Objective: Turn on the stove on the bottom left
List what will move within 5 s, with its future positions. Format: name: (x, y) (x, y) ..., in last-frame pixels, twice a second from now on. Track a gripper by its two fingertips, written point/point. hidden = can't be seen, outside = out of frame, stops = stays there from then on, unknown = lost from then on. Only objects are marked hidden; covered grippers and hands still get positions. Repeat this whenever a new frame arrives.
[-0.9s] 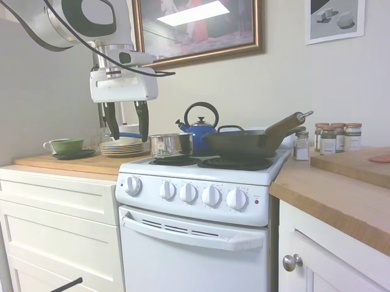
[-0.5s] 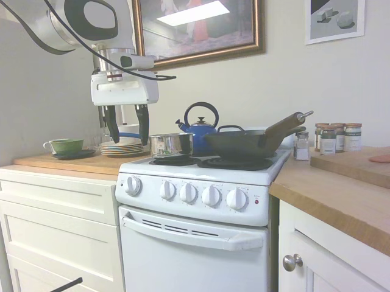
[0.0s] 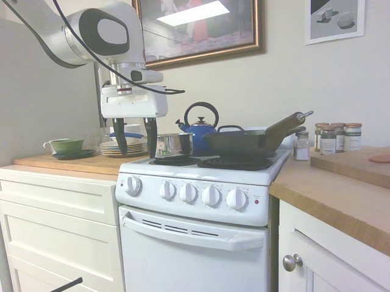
gripper: (150, 153)/(127, 151) (166, 166)/(144, 163) (174, 172)/(152, 169) (172, 172)/(156, 170) (168, 174)/(160, 173) (165, 175)/(165, 175) (165, 180)/(165, 180) (167, 184)/(167, 184) (169, 185)/(169, 185) (165, 179)/(165, 179) (163, 181)/(163, 181)

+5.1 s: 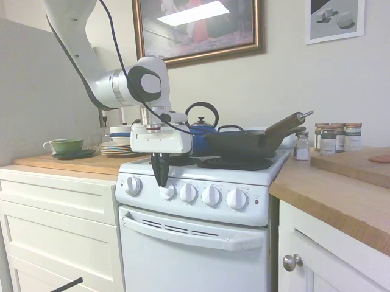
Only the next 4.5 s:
gripper: (163, 182)/(163, 182) (159, 188)/(159, 188) (160, 193)/(160, 193) (160, 193)/(160, 193) (153, 190)/(153, 190) (142, 177)/(142, 177) (129, 175)/(129, 175) (130, 172)/(129, 171) (135, 170)/(127, 168) (139, 171)/(123, 167)

